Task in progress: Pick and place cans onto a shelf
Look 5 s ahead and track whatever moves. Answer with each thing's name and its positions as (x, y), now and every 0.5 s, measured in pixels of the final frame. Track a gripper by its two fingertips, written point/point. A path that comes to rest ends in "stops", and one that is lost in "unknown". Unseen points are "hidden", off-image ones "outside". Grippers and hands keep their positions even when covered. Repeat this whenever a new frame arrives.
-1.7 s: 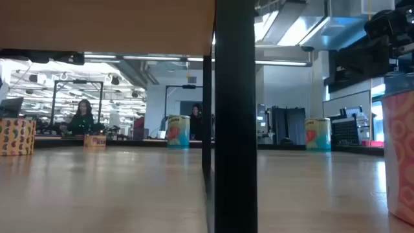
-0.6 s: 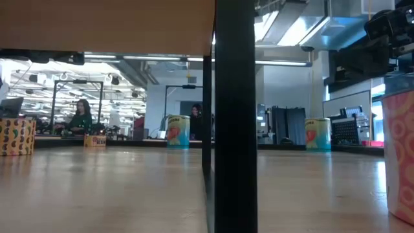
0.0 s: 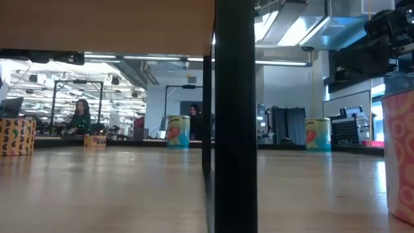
right gripper: (334, 60)/(332, 60) (334, 60)/(332, 60) (334, 60)/(332, 60) (334, 60)/(332, 60) (334, 59)/(332, 59) (333, 50)/(331, 50) (327, 27)/(326, 28) (315, 25)/(313, 26) (302, 13)/(300, 14) (291, 9)/(290, 10) (280, 5)/(279, 6)

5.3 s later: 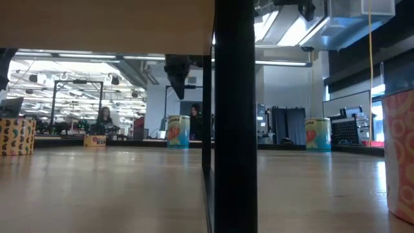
left gripper: (182, 100)/(180, 98) (179, 103)/(178, 102) (179, 109)/(179, 107) (180, 112)/(179, 110) (180, 112)/(180, 111) (180, 116)/(180, 115) (180, 117)/(179, 116) stops

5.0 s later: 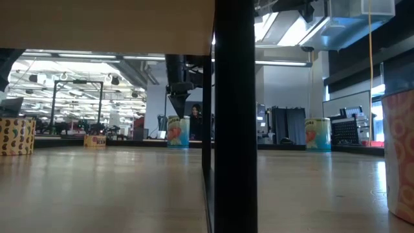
yellow and teal peach can: (178, 132) (175, 126) (188, 85) hidden hidden hidden hidden hidden hidden hidden hidden
left gripper: (182, 119)/(180, 118) (177, 109)/(177, 109) (188, 67)/(186, 67) outside outside outside outside outside outside outside outside

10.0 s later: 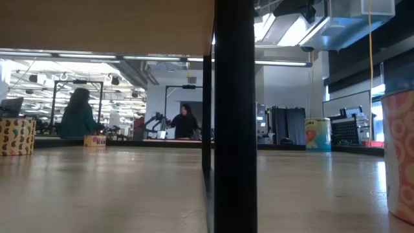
right gripper: (274, 14)/(272, 15) (269, 5)/(268, 6) (260, 4)/(259, 5) (255, 5)/(254, 7) stops

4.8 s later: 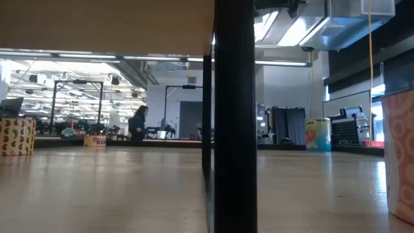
right gripper: (254, 6)/(252, 8) (254, 6)/(252, 8) outside outside (261, 27)/(264, 25) (254, 47)/(258, 43) (243, 68)/(252, 65) (237, 82)/(248, 80) (236, 89)/(247, 88) (235, 92)/(246, 91) (235, 93)/(246, 92)

